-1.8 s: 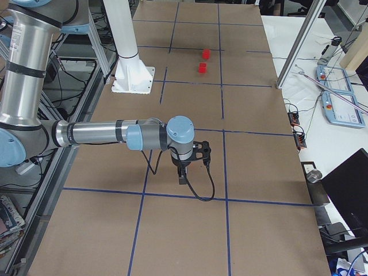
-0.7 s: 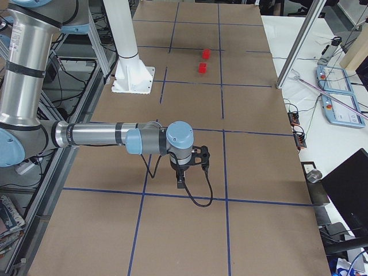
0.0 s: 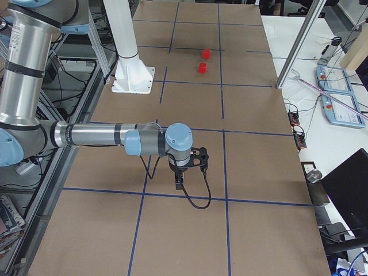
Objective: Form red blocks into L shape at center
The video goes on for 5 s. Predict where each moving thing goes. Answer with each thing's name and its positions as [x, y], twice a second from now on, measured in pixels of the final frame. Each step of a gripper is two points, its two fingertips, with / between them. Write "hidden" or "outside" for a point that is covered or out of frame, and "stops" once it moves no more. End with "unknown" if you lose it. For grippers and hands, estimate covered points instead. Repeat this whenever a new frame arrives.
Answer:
red block: hidden hidden hidden [189, 155] [189, 155] [189, 155] [189, 155] [189, 155] [190, 145] [192, 130] [189, 104]
robot's right gripper: [179, 165]/[179, 185] [178, 165]/[179, 184] [179, 156]/[183, 174] [185, 146]/[188, 163] [188, 142]/[190, 158] [191, 142]/[191, 157] [189, 145]/[190, 160] [188, 147]/[189, 161] [189, 149]/[190, 161] [192, 131]/[193, 139] [191, 95]/[191, 102]

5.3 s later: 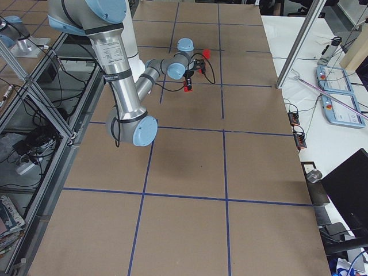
red block: [187, 87] [188, 82] [188, 78] [188, 76] [187, 78] stops
robot's left gripper: outside outside outside outside outside outside outside outside outside outside/[198, 0] [204, 7]/[201, 10]
robot's right gripper: [188, 84]/[189, 90] [188, 75]/[189, 81] [189, 72]/[188, 78] [189, 72]/[188, 78] [189, 75]/[188, 80] [188, 77]/[187, 83] [188, 78]/[187, 83] [187, 75]/[187, 84] [190, 72]/[190, 81] [195, 73]/[194, 84] [199, 86]/[197, 97]

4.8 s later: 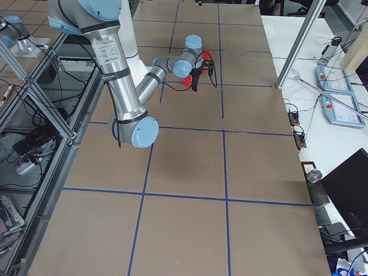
robot's left gripper: [203, 1]/[200, 5] [204, 19]/[201, 22] [199, 46]/[197, 51] [201, 56]/[199, 62] [202, 59]/[201, 66] [202, 63]/[201, 69] [204, 65]/[204, 69] [202, 68]/[202, 72] [197, 73]/[197, 78] [195, 75]/[195, 80] [194, 76]/[194, 81]
robot's right gripper: [197, 79]/[195, 91] [201, 94]/[199, 106] [203, 103]/[200, 116] [202, 106]/[199, 118] stops

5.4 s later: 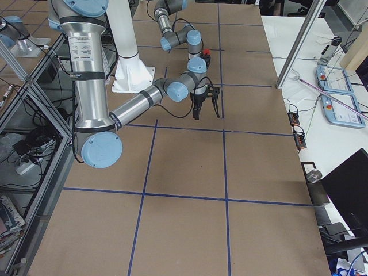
robot's left gripper: [194, 76]/[194, 81] [194, 76]/[193, 81] [194, 75]/[194, 82] [199, 67]/[199, 75] [205, 52]/[204, 59] [211, 42]/[209, 49] [212, 41]/[209, 48] [209, 43]/[206, 50] [208, 45]/[206, 52] [207, 48]/[206, 55] [206, 51]/[205, 56]

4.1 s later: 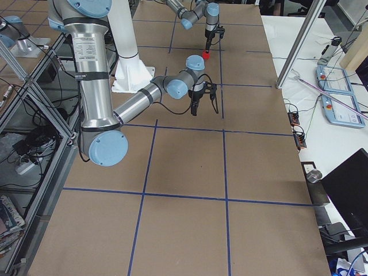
robot's left gripper: [208, 46]/[206, 52] [207, 49]/[205, 56] [206, 52]/[205, 56] [206, 53]/[208, 57] [198, 60]/[204, 63] [193, 64]/[200, 65] [191, 66]/[198, 66] [190, 69]/[197, 69] [190, 72]/[197, 72] stops

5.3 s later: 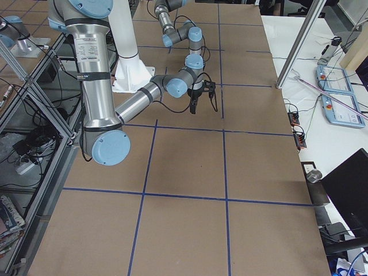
robot's left gripper: [190, 74]/[197, 74] [190, 75]/[197, 75] [187, 74]/[199, 74] [189, 69]/[201, 70] [191, 53]/[204, 55] [198, 36]/[209, 39] [203, 17]/[209, 22] outside/[205, 4] outside outside outside
robot's right gripper: [196, 101]/[193, 113] [196, 101]/[193, 113] [196, 101]/[193, 113] [196, 101]/[193, 113] [197, 99]/[194, 111] [205, 102]/[202, 115] [215, 119]/[213, 134] [218, 142]/[219, 160] [212, 160]/[215, 179] [205, 168]/[208, 188] [202, 162]/[204, 181]

